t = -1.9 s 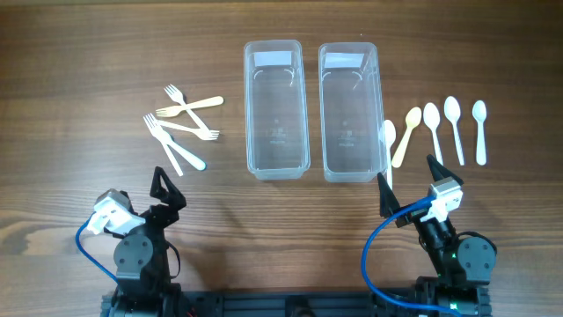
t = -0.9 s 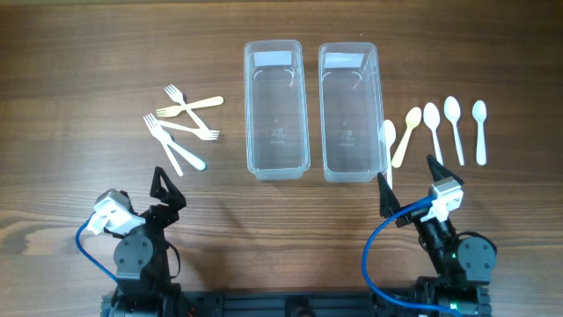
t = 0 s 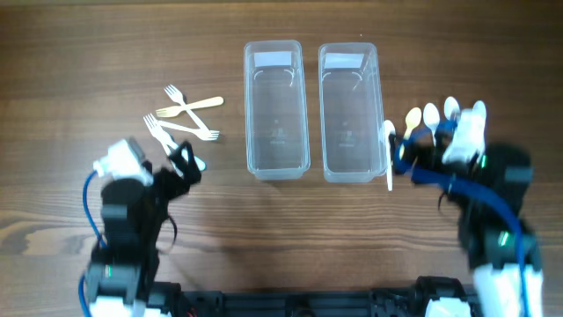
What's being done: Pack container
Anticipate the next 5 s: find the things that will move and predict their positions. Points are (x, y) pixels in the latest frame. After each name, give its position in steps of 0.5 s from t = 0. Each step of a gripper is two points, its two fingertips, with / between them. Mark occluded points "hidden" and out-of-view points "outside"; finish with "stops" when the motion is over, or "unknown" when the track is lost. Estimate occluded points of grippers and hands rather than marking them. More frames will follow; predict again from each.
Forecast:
yellow plastic spoon: (407, 136) (407, 136) (407, 136) (407, 136) (407, 136) (407, 138) (412, 74) (354, 97) (337, 114) (334, 123) (330, 123)
robot's left gripper: (150, 163)/(187, 145) (114, 90)/(153, 65) (106, 91)/(147, 67) (114, 107)/(154, 84) (114, 109)/(154, 86) stops
robot's right gripper: (392, 137)/(433, 135) (397, 61)/(436, 68) (399, 102)/(436, 117) (401, 126)/(421, 134) (399, 134)/(412, 142) (405, 138)/(408, 140) (420, 70)/(423, 71) (339, 99)/(342, 99) (343, 98)/(364, 98) (397, 103)/(419, 109) (379, 139)/(402, 147)

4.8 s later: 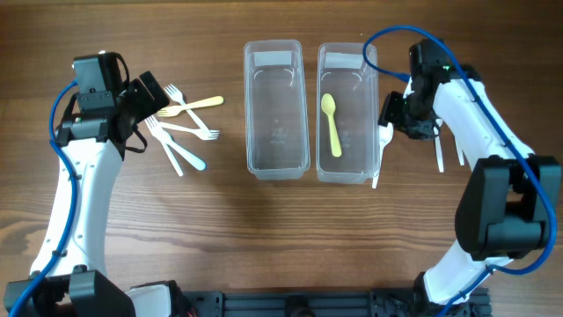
white plastic spoon: (382, 151) (382, 151) (391, 149) (389, 103) (358, 105) (339, 122) stops
white plastic spoon: (435, 133) (435, 133) (435, 133) (435, 133) hidden hidden hidden (436, 134) (410, 115) (377, 90) (344, 110)
robot's right gripper: (383, 123)/(406, 131) (377, 144)/(397, 152) (394, 147)/(398, 148) (408, 101)/(409, 101) (339, 101)/(346, 101) (417, 83)/(445, 83) (424, 134)/(448, 131) (431, 138)/(439, 139) (438, 143)/(439, 143) (421, 87)/(421, 87) (336, 110)/(337, 110)

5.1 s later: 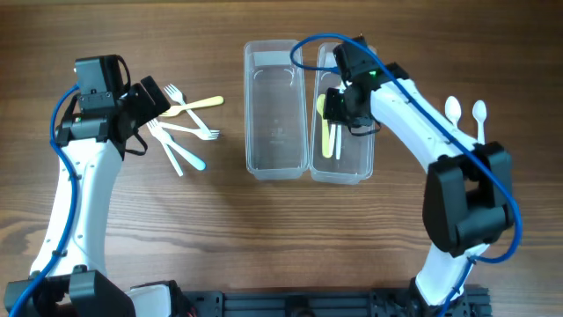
white plastic spoon: (456, 127) hidden (456, 127) (449, 123) (413, 103) (378, 83) (353, 79) (342, 97) (330, 115) stops
robot's right gripper: (332, 116)/(341, 117) (420, 76)/(456, 79) (448, 108)/(478, 106) (440, 124)/(461, 122) (449, 125)/(449, 125) (420, 94)/(421, 94) (338, 93)/(339, 93) (411, 59)/(451, 60) (496, 115)/(530, 122) (480, 130)/(500, 134) (476, 124)/(494, 128)

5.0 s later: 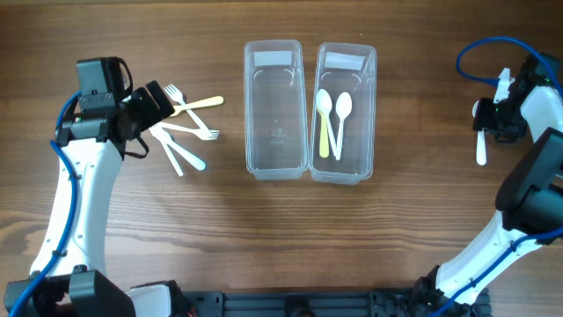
white plastic spoon: (341, 122) (341, 122) (341, 122) (345, 123) (353, 125) stops
wide-handled pale spoon: (480, 131) (474, 129) (429, 111) (352, 102) (331, 139) stops
robot's left gripper: (123, 122)/(163, 99) (124, 124)/(163, 101) (124, 124)/(163, 101) (124, 123)/(163, 101) (131, 137)/(166, 110) (166, 157)/(180, 142) (171, 155)/(179, 144) (183, 149)/(191, 138) (182, 159)/(191, 148) (176, 153)/(184, 144) (178, 155)/(185, 146)
robot's right gripper: (475, 124)/(494, 128) (477, 129)/(482, 130) (438, 79)/(441, 79) (337, 100)/(349, 101) (439, 61)/(479, 78) (453, 73)/(490, 93) (453, 73)/(488, 92) (452, 76)/(485, 94) stops

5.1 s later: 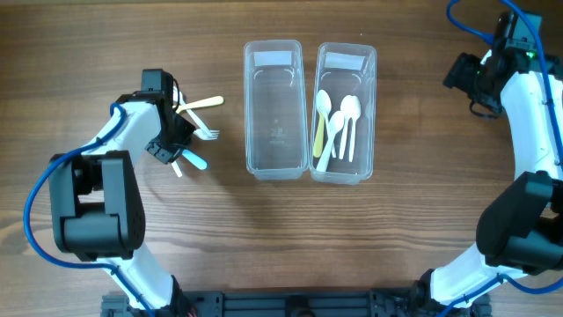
light blue plastic fork: (179, 147) (223, 113) (263, 105) (275, 120) (275, 123) stops
white plastic fork: (163, 143) (164, 143) (165, 143) (165, 143) (165, 143) (165, 143) (165, 143) (166, 145) (196, 132) (269, 92) (273, 109)
robot's left gripper: (181, 152)/(184, 149) (178, 99)/(179, 98) (273, 106)/(278, 108) (259, 116)/(280, 118) (171, 121)/(189, 106) (153, 143)/(170, 128) (157, 148)/(176, 138) (168, 145)/(168, 145) (161, 121)/(161, 121) (271, 102)/(271, 102) (265, 118)/(287, 121)

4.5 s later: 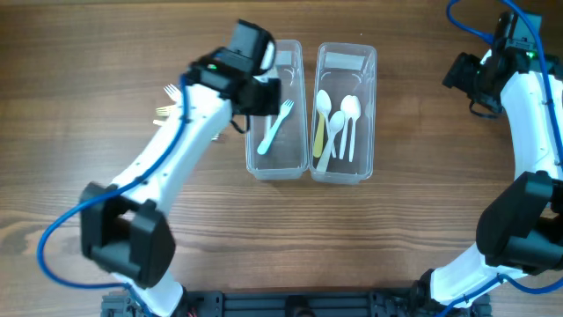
white plastic fork: (269, 92) (273, 109) (276, 127) stops
white plastic fork: (189, 130) (189, 130) (189, 130) (189, 130) (189, 130) (199, 122) (215, 109) (232, 95) (250, 100) (270, 118) (281, 129)
robot's left gripper: (271, 102)/(271, 102) (265, 118)/(287, 121) (180, 103)/(200, 91) (172, 130)/(180, 113) (181, 136)/(186, 120) (187, 133)/(189, 126) (191, 139)/(191, 139) (188, 88)/(188, 88) (272, 115)/(276, 115) (232, 87)/(250, 84) (162, 103)/(170, 91)

